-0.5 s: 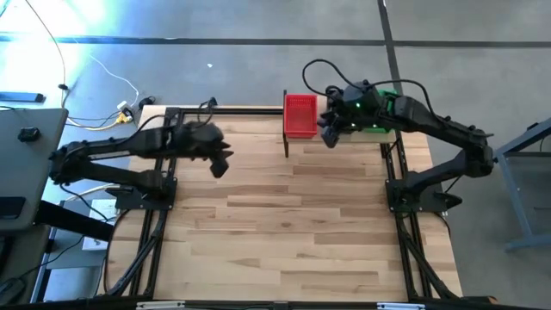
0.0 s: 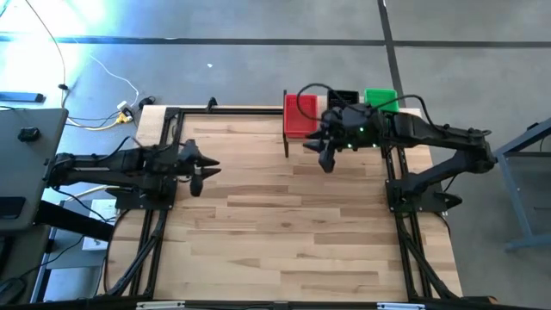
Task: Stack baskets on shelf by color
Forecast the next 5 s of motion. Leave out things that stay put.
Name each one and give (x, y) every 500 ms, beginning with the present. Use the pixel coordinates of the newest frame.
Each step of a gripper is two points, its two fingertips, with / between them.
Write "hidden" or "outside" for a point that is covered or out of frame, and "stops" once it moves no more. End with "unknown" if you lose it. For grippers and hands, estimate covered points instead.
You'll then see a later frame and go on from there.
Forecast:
robot's right gripper: (303, 143)/(305, 136) (322, 134)/(325, 127) (348, 141)/(350, 135) (356, 155)/(356, 150) (346, 168)/(347, 163) stops

